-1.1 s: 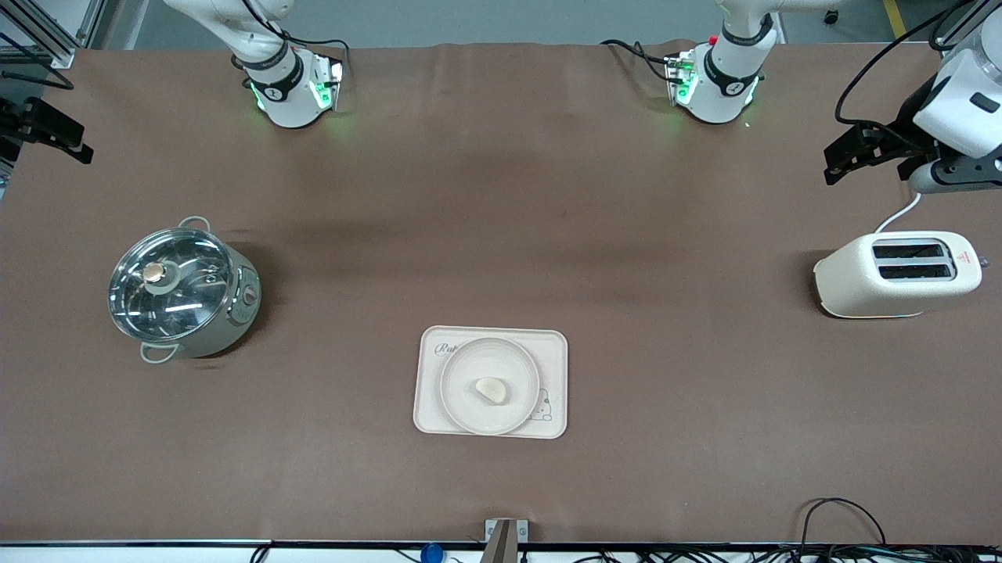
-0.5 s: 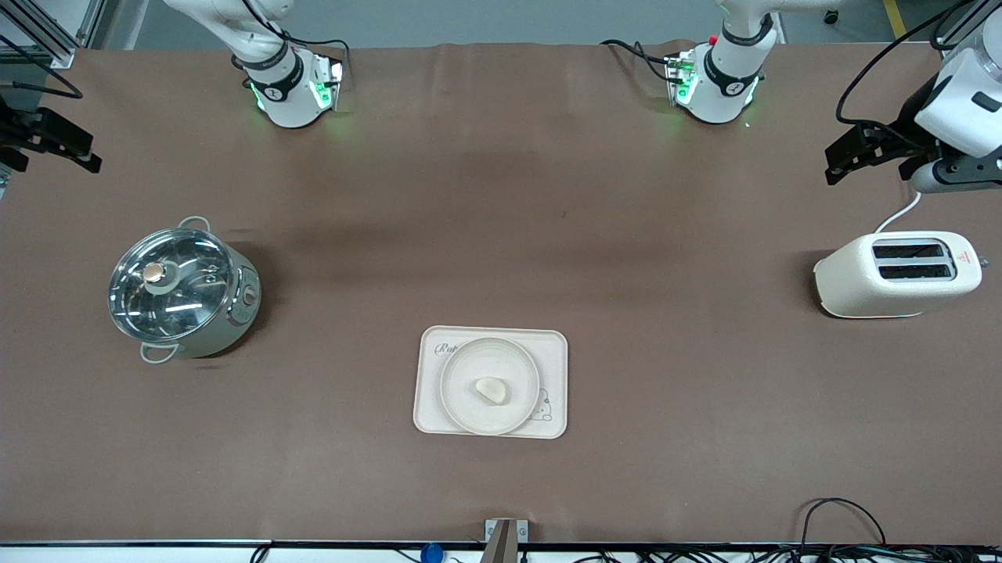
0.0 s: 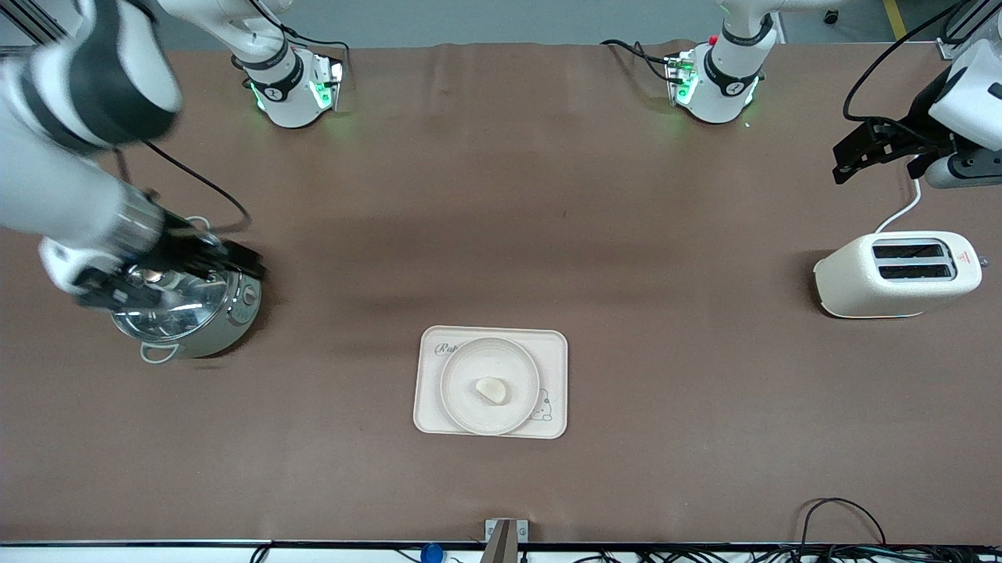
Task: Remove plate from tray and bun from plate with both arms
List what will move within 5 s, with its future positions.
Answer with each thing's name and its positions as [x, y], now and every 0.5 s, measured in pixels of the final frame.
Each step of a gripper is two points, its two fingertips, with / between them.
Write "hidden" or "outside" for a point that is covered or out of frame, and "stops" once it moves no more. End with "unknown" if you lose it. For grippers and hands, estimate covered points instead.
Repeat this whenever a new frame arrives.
round cream plate: [490, 385] [490, 385] [490, 386] [492, 392] [493, 371] [494, 329] [495, 286] [495, 277] stops
small white bun: [490, 389] [490, 389] [490, 391] [492, 397] [494, 377] [496, 334] [498, 291] [498, 281] stops
robot's left gripper: [838, 179]/[906, 174] [836, 184]/[903, 179] [833, 188]/[900, 183] [832, 195]/[898, 188] [832, 197]/[897, 190] [826, 196]/[892, 190] [805, 204]/[870, 200] [781, 221]/[844, 217] [716, 245]/[773, 235] [620, 263]/[669, 246] [529, 285]/[565, 258]
robot's right gripper: [209, 273]/[259, 274] [374, 346]/[415, 353] [416, 374]/[452, 384] [447, 385]/[456, 388] [456, 377]/[459, 378] [460, 296]/[463, 296] [452, 275]/[456, 275] [442, 277]/[472, 278] [387, 283]/[425, 287] [251, 240]/[299, 244] [126, 187]/[177, 193]

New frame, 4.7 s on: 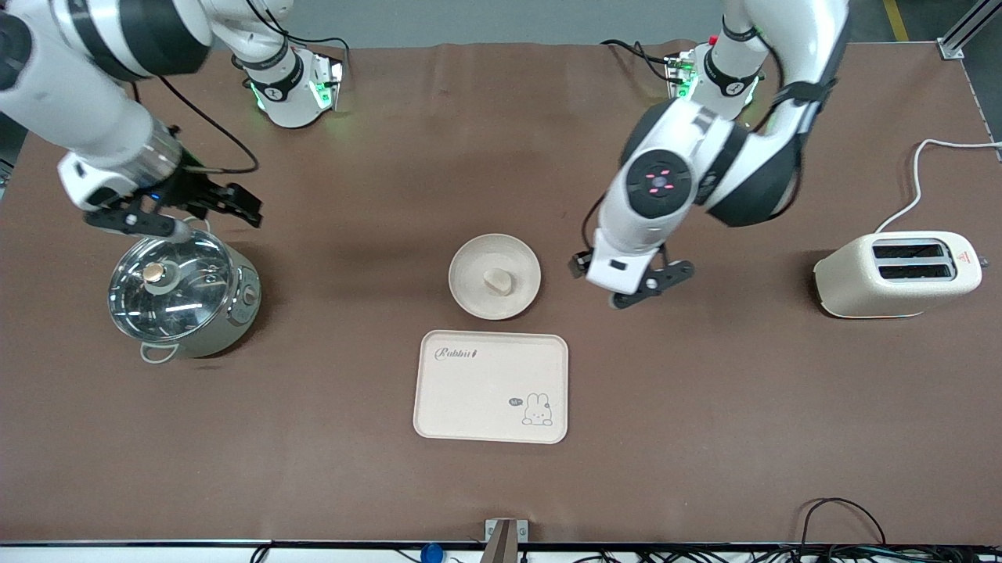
small white bun: [498, 281] [498, 281] hidden hidden hidden [667, 350] [692, 357] [711, 362] stops
robot's left gripper: [583, 270]/[628, 248] [504, 292]/[534, 263] [484, 290]/[508, 261] [487, 290]/[503, 269] [498, 287]/[503, 279] [612, 337]/[615, 327] [704, 369]/[710, 356] [709, 380]/[722, 351] [731, 382]/[759, 344] [818, 308]/[872, 282] [840, 216]/[910, 207]
robot's right gripper: [203, 214]/[254, 221] [73, 168]/[125, 173] [48, 173]/[103, 177] [23, 170]/[88, 176] [35, 166]/[103, 169] [38, 165]/[107, 168] [48, 166]/[118, 167] [57, 164]/[129, 164] stops

